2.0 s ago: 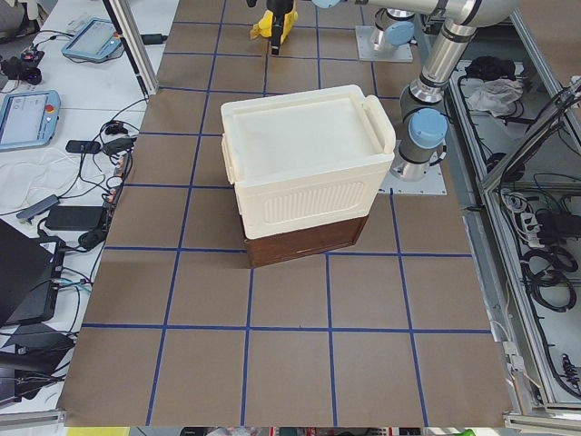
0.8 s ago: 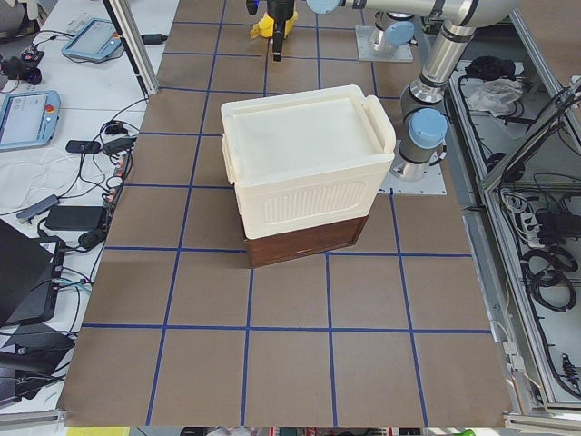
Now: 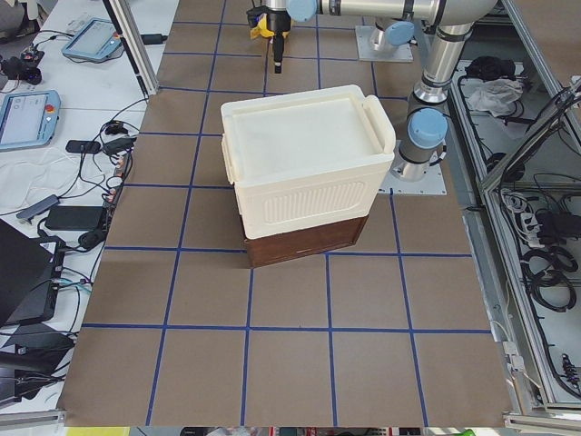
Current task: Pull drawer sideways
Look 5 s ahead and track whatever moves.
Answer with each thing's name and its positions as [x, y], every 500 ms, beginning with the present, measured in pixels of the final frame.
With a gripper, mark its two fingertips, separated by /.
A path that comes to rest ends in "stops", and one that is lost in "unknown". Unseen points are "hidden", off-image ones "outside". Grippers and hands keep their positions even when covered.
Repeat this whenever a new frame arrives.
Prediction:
black robot gripper: [278, 73]/[278, 69] [285, 95]/[284, 91] [288, 116]/[286, 112] [282, 133]/[281, 129] [278, 141]/[277, 136] [276, 145]/[275, 140] [276, 149]/[275, 145] stops

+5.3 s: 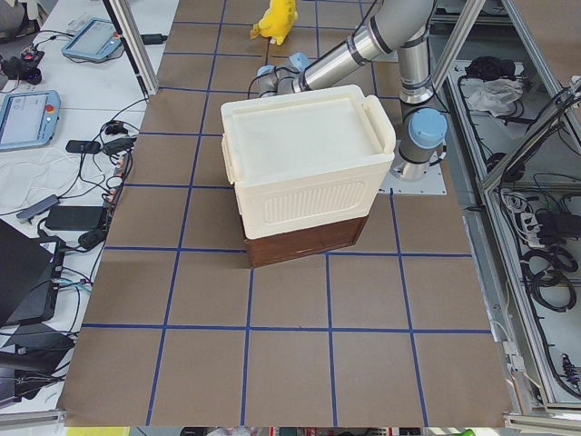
black robot gripper: [277, 152]/[276, 147] [277, 152]/[276, 147] [277, 152]/[276, 147] [277, 151]/[276, 147] [277, 151]/[276, 146] [277, 150]/[276, 146] [276, 148]/[276, 143] [276, 144]/[275, 140] [275, 141]/[274, 137] [274, 137]/[273, 132] [273, 132]/[272, 128]

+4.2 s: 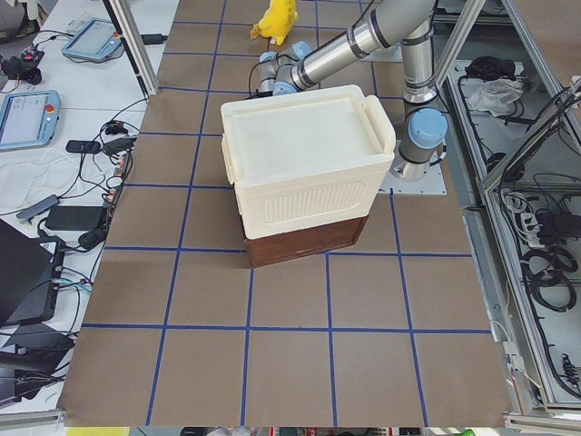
black robot gripper: [275, 140]/[274, 135] [274, 135]/[273, 131] [272, 130]/[271, 126] [271, 127]/[271, 122] [271, 125]/[271, 120] [273, 105]/[272, 101] [274, 82]/[273, 77] [276, 65]/[275, 60] [278, 63]/[278, 58] stops

